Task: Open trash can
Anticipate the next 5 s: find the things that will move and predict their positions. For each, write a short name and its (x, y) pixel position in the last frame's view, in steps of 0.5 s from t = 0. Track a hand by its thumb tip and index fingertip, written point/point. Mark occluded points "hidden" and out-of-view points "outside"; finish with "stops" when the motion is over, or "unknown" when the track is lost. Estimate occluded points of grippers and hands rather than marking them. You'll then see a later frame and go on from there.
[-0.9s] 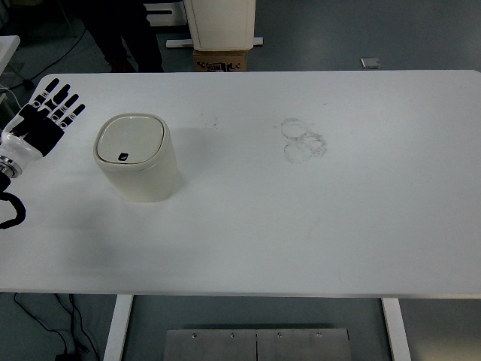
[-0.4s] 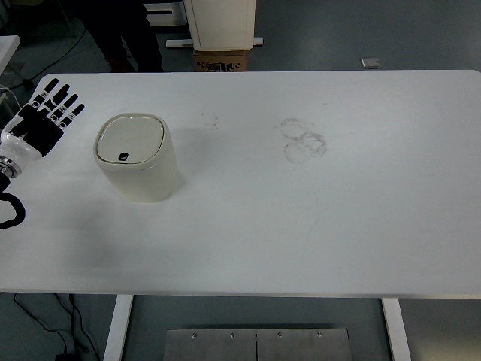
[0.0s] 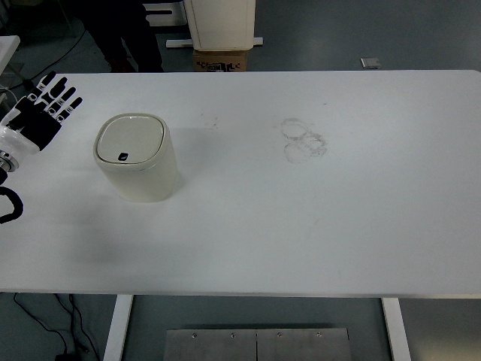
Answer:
black and white robot hand: (65, 78)/(54, 72) (60, 72)/(48, 65) (78, 63)/(66, 44) (105, 79)/(97, 48) (113, 110)/(118, 63) (108, 125)/(119, 78) (110, 140)/(126, 93) (115, 145)/(139, 94) (113, 154)/(142, 103) (109, 165)/(141, 117) (112, 174)/(145, 127)

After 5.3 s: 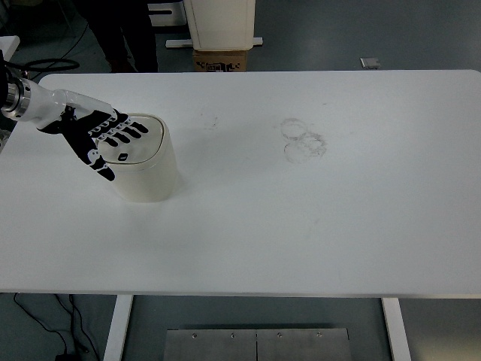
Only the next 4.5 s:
cream trash can lid: (131, 139) (131, 139) (132, 140) (128, 112) (127, 98) stops
black and white robot hand: (113, 179)/(147, 132) (114, 180)/(148, 133) (114, 182)/(148, 135) (116, 123)/(143, 73) (96, 69)/(109, 26) (60, 55)/(62, 27) (26, 58)/(18, 44) (26, 71)/(15, 64) (32, 90)/(21, 86) (34, 99)/(23, 93)

